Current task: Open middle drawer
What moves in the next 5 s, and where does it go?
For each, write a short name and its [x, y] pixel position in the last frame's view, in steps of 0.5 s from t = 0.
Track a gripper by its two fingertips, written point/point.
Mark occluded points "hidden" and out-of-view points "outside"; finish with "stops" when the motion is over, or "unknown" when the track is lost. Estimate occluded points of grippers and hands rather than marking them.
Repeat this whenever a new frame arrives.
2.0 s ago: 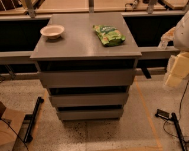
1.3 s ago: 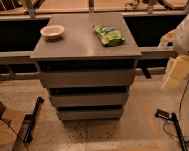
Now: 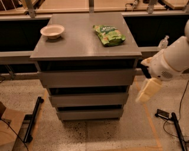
robot gripper: [141, 63]/[139, 101] [132, 72]/[124, 103] [128, 79]/[118, 107] [125, 85]/[116, 111] [123, 90]/[115, 116] [120, 91]/[112, 115] [118, 91]/[109, 114] [118, 94]/[108, 115] [118, 96]/[108, 115] [117, 92]/[107, 111] [116, 90]/[107, 108]

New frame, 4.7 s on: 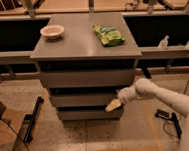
gray drawer: [88, 85] [88, 85] [88, 85] [88, 85] [88, 85] [88, 88] [88, 91] [89, 94] [89, 103] [89, 105] [89, 107]
robot gripper: [116, 91]/[107, 110] [116, 89]/[106, 107] [116, 89]/[105, 107] [115, 90]/[105, 105] [114, 91]/[106, 101] [109, 95]/[106, 100] [108, 98]/[106, 103] [108, 100]/[106, 104] [110, 104]/[109, 105] [109, 110]/[109, 112] [109, 116]/[109, 118]

